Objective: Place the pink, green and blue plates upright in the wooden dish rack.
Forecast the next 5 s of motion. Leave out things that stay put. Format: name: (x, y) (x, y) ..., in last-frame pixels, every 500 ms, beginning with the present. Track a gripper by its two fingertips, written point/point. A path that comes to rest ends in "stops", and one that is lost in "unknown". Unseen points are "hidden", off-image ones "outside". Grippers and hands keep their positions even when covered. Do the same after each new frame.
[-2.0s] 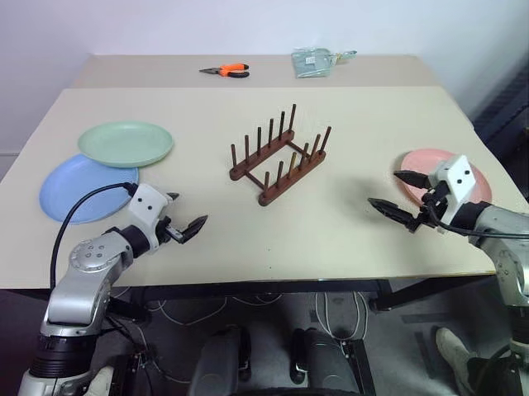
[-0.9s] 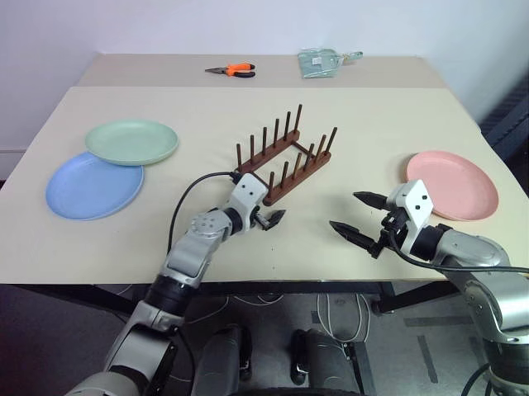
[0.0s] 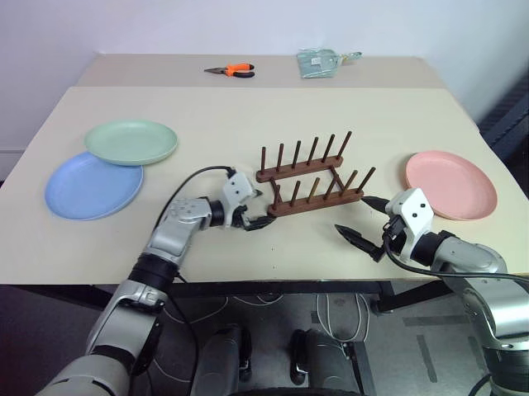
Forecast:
wooden dish rack: (312, 177) (312, 175) (308, 158) (309, 158) stops
pink plate: (451, 185) (449, 184) (441, 180) (443, 180) (435, 167) (405, 143) (375, 119) (364, 126) stops
green plate: (131, 142) (131, 143) (123, 145) (124, 145) (126, 145) (127, 144) (129, 143) (126, 144) (131, 141) (158, 134) (236, 106)
left gripper: (263, 193)/(277, 217) (280, 214)/(296, 231) (272, 191)/(285, 197) (281, 195)/(292, 209) (281, 197)/(292, 214) (273, 197)/(284, 213) (265, 197)/(276, 213) (174, 127)/(204, 131) (112, 147)/(128, 138) (120, 143)/(123, 140) (191, 101)/(195, 96)
right gripper: (360, 198)/(335, 224) (353, 207)/(350, 211) (343, 190)/(341, 194) (397, 190)/(392, 197) (411, 171)/(407, 176) (398, 126)/(394, 130) (384, 82)/(381, 84) (439, 34)/(401, 50) (342, 105)/(313, 141) (307, 133)/(284, 174) (268, 137)/(258, 178)

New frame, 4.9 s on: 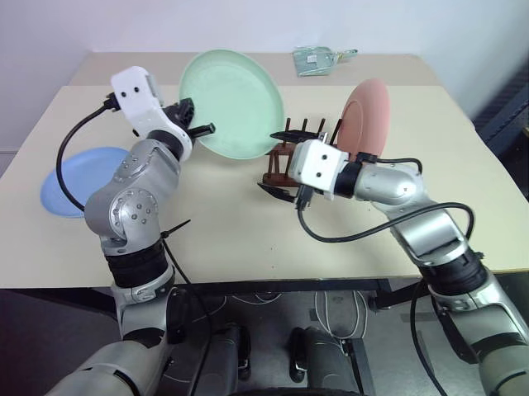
green plate: (231, 104) (253, 114) (314, 76) (328, 99) (321, 124) (328, 126) (328, 126) (314, 125) stops
blue plate: (90, 181) (93, 182) (91, 183) (86, 186) (87, 186) (95, 181) (109, 172) (212, 81) (232, 77) (244, 58) (261, 72)
left gripper: (188, 102)/(191, 98) (203, 94)/(213, 88) (146, 121)/(174, 119) (165, 146)/(198, 148) (154, 157)/(185, 157) (55, 198)/(63, 183) (79, 196)/(83, 192) (161, 84)/(164, 80) (179, 82)/(182, 78) (159, 141)/(184, 143) (180, 171)/(208, 181)
right gripper: (269, 135)/(257, 183) (261, 144)/(260, 160) (312, 91)/(309, 94) (325, 95)/(322, 98) (333, 86)/(302, 101) (293, 78)/(260, 132) (279, 110)/(255, 162) (236, 119)/(227, 171) (224, 134)/(225, 141) (241, 72)/(237, 76) (260, 59)/(256, 62)

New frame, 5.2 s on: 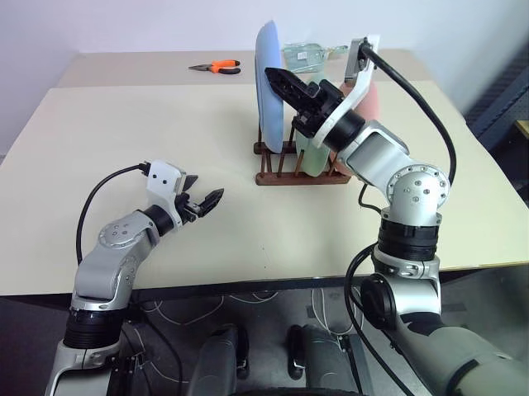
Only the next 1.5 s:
blue plate: (269, 87) (275, 114) (280, 125) (282, 125)
left gripper: (198, 176)/(224, 189) (201, 178)/(226, 191) (196, 189)/(221, 203) (187, 201)/(212, 217)
right gripper: (269, 68)/(264, 69) (286, 84)/(275, 99) (353, 129)/(331, 154) (412, 186)/(391, 201)

